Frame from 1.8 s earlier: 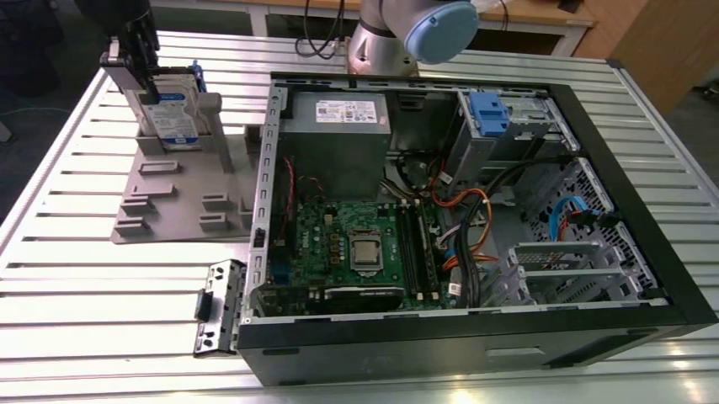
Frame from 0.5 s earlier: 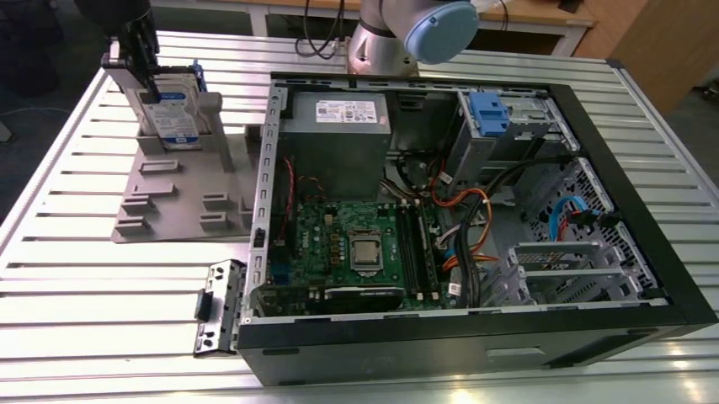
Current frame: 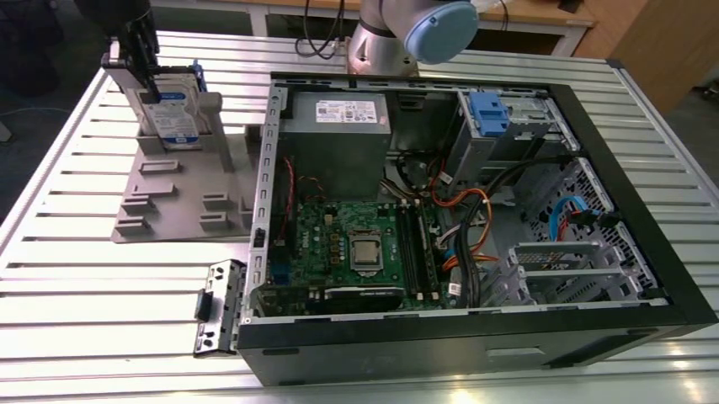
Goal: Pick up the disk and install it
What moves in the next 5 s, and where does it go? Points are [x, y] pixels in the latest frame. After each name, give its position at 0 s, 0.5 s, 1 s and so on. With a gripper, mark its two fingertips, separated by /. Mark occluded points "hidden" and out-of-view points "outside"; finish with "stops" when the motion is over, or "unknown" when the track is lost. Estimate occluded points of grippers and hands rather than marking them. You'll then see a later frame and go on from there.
hard disk in blue caddy: [172, 110] [171, 108] [169, 103] [166, 94] [164, 89] [163, 85] [161, 82] [160, 79] [159, 76] [158, 73] [157, 70]
gripper: [158, 92]/[154, 104] [158, 92]/[154, 104] [156, 87]/[152, 99] [152, 78]/[148, 90] [149, 72]/[145, 84] [147, 67]/[143, 79] [146, 64]/[141, 76] [144, 61]/[140, 73] [143, 58]/[138, 69] [141, 54]/[137, 66] [140, 51]/[135, 63]

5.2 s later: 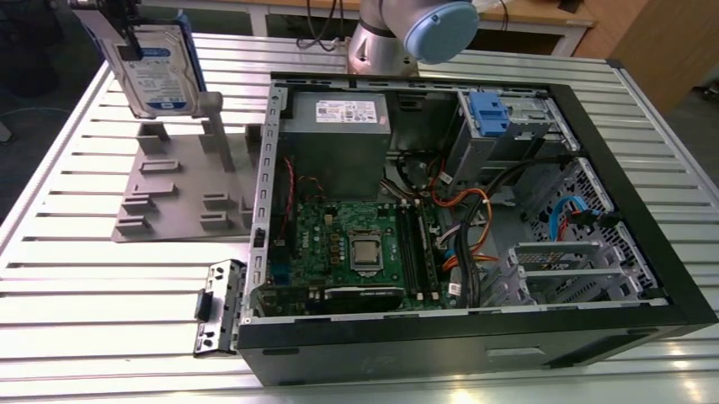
hard disk in blue caddy: [156, 70] [155, 67] [154, 65] [153, 62] [152, 60] [151, 57] [150, 55] [150, 53] stops
gripper: [140, 50]/[134, 62] [138, 47]/[133, 59] [137, 45]/[132, 56] [136, 42]/[131, 54] [135, 39]/[130, 51] [134, 37]/[129, 49] [133, 35]/[128, 47] [132, 33]/[127, 45] [132, 31]/[126, 43] stops

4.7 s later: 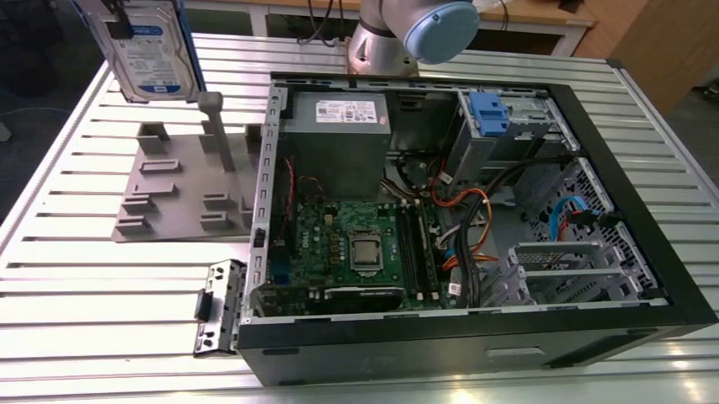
gripper: [130, 29]/[125, 40] [130, 27]/[124, 38] [129, 24]/[123, 36] [127, 22]/[122, 34] [126, 19]/[120, 31] [125, 16]/[119, 28] [124, 13]/[118, 25] [123, 11]/[117, 22] [122, 8]/[115, 20] stops

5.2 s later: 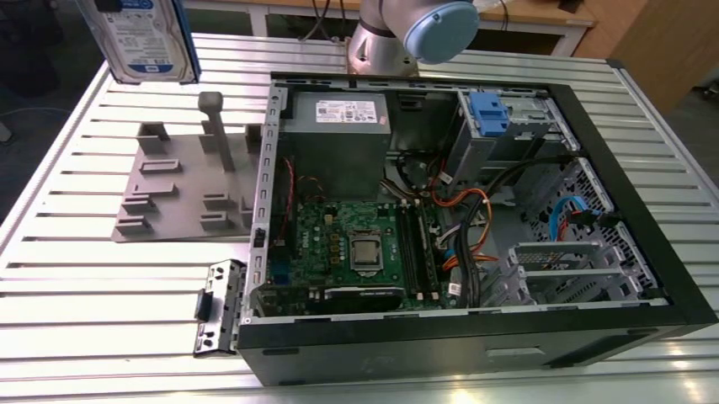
gripper: [119, 3]/[113, 14] [118, 0]/[112, 12] outside/[111, 10] outside/[110, 7] outside/[109, 5] outside/[107, 2] outside outside outside outside outside

